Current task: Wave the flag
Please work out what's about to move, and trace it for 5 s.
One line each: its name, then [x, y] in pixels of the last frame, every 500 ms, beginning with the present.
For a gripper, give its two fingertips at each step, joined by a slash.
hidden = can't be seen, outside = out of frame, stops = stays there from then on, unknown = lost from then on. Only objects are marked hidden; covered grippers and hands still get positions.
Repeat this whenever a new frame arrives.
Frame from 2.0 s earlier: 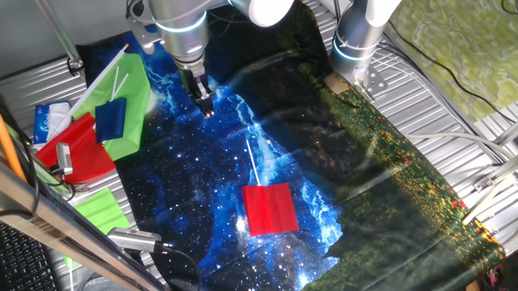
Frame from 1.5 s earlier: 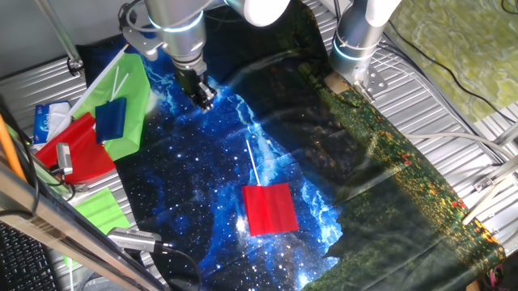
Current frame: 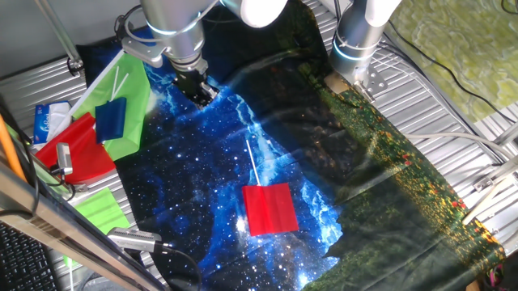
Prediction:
gripper: [201, 108]/[201, 108] [204, 108]/[204, 108] [203, 111]/[203, 111] [203, 111]/[203, 111] [203, 111]/[203, 111] [203, 111]/[203, 111] [203, 111]/[203, 111] [225, 120]/[225, 120] [250, 145]/[250, 145] [262, 166]/[255, 165] [260, 163]/[254, 161]

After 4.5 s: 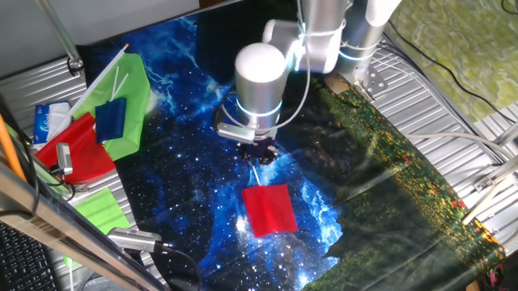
small red flag with white stick: [268, 205] [271, 201] [271, 201] [271, 201] [271, 201] [271, 201] [270, 201] [266, 200] [265, 200] [264, 196] [248, 188]
gripper: [260, 166]/[254, 165] [260, 163]/[254, 162] [255, 163]/[249, 161] [256, 163]/[250, 162] [257, 162]/[251, 163] [256, 162]/[250, 164] [255, 163]/[250, 164] [253, 164]/[252, 164] [247, 164]/[246, 164] [256, 150]/[255, 150] [249, 138]/[248, 138]

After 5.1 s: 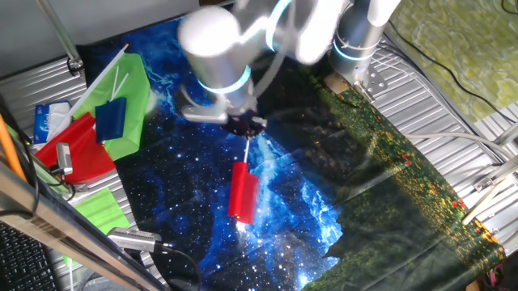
small red flag with white stick: [244, 186] [228, 171] [218, 152] [210, 140] [208, 133] [210, 135] [208, 133] [195, 130] [188, 127] stops
gripper: [249, 138]/[248, 138] [246, 130]/[245, 129] [237, 108]/[236, 108] [230, 95]/[229, 95] [223, 87]/[223, 87] [220, 89]/[220, 89] [218, 86]/[217, 86] [214, 88]/[214, 88] stops

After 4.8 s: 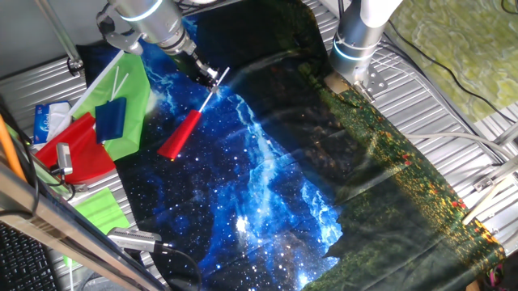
small red flag with white stick: [185, 129] [187, 127] [186, 126] [185, 125] [177, 120] [171, 109] [169, 95] [181, 94] [200, 99] [209, 98] [205, 98]
gripper: [213, 90]/[213, 90] [214, 90]/[213, 89] [213, 90]/[213, 90] [213, 90]/[213, 90] [209, 85]/[209, 84] [202, 67]/[201, 67] [195, 55]/[195, 55] [193, 54]/[192, 54] stops

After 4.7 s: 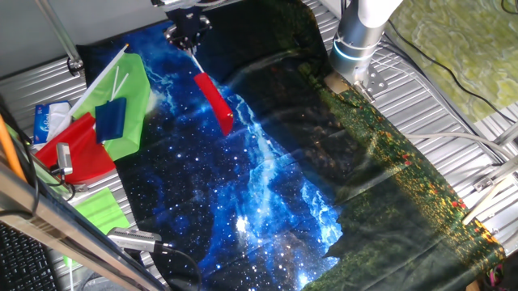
small red flag with white stick: [212, 97] [200, 98] [187, 98] [168, 94] [160, 87] [159, 92] [158, 97] [162, 113] [168, 133] [171, 141] [174, 147]
gripper: [190, 54]/[189, 55] [190, 54]/[189, 55] [190, 54]/[189, 54] [190, 55]/[189, 54] [190, 55]/[190, 55] [192, 59]/[192, 59] [198, 72]/[197, 71] [200, 93]/[200, 92] [207, 111]/[207, 111] [210, 117]/[210, 116] [212, 120]/[211, 119]

